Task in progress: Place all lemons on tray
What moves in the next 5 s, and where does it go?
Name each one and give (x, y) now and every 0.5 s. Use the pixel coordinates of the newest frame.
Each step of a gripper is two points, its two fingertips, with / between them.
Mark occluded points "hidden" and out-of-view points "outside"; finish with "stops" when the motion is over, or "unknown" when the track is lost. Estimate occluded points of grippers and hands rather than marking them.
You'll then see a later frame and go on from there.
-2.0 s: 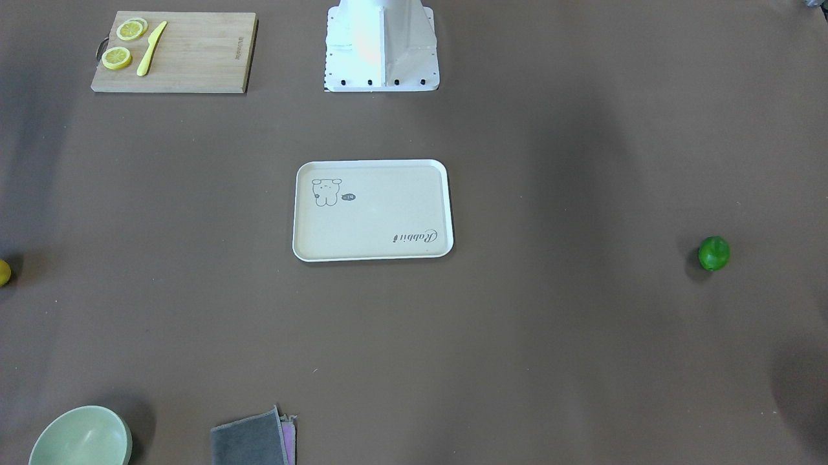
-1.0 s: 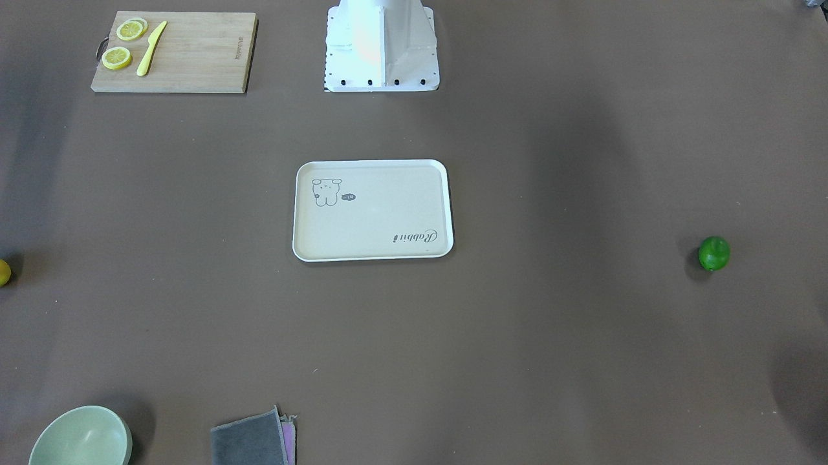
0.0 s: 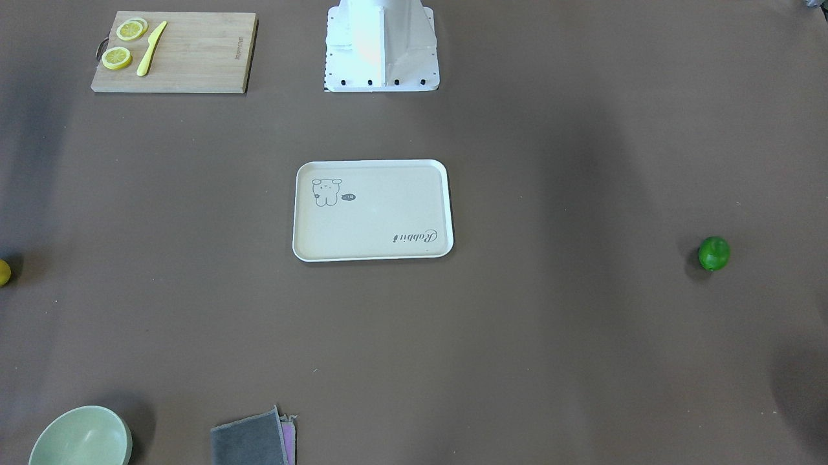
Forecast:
green lime: (713, 253) (713, 253) (713, 253) (713, 253) (713, 253) (708, 254) (674, 252) (611, 244) (500, 226) (426, 223) (402, 222)
robot's left gripper: outside outside/(795, 227) (785, 269)/(737, 246) (750, 266)/(706, 244) (736, 263)/(694, 241) (721, 263)/(695, 250) (704, 267)/(681, 254) (609, 248)/(588, 237) (481, 228)/(461, 219) (431, 220)/(410, 212) (437, 218)/(398, 201)

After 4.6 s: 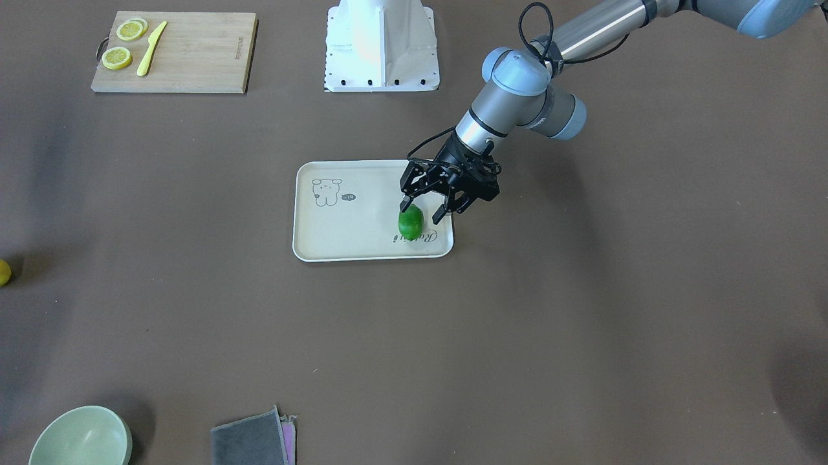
green lime: (410, 222) (400, 221) (392, 221) stops
yellow lemon: (1, 271) (1, 271) (1, 271) (1, 271) (1, 271) (1, 271) (1, 271) (6, 270) (60, 259) (113, 247) (168, 237)
robot's left gripper: (429, 220)/(405, 211) (447, 218)/(408, 200) (567, 226)/(526, 202) (631, 226)/(589, 201) (636, 224)/(594, 198) stops
robot's right gripper: outside outside outside outside outside outside outside outside outside (44, 250)/(3, 265) (204, 227)/(171, 232)

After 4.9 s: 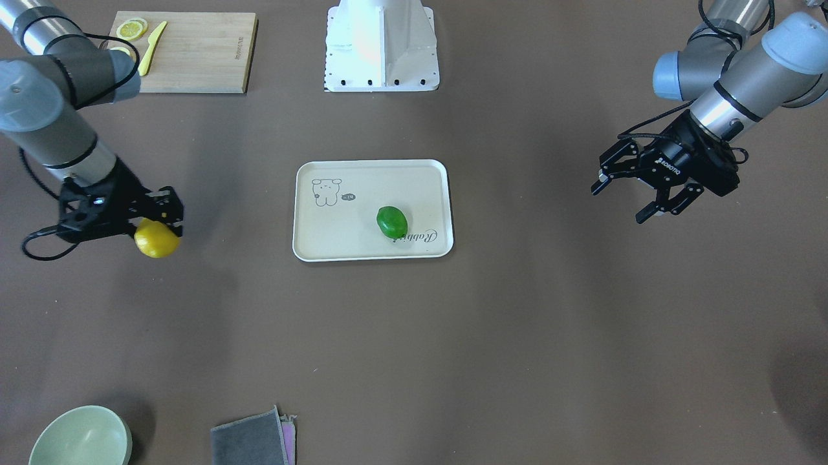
yellow lemon: (157, 238) (216, 234) (276, 230) (329, 227) stops
robot's left gripper: (635, 220)/(594, 193) (633, 219)/(592, 192) (632, 219)/(591, 191) (638, 220)/(597, 194) (722, 229)/(674, 203) outside/(820, 183) outside outside outside outside outside
robot's right gripper: (169, 233)/(134, 239) (308, 207)/(277, 208) (334, 206)/(293, 204) (278, 213)/(225, 217) (117, 223)/(53, 239) outside outside outside outside stops

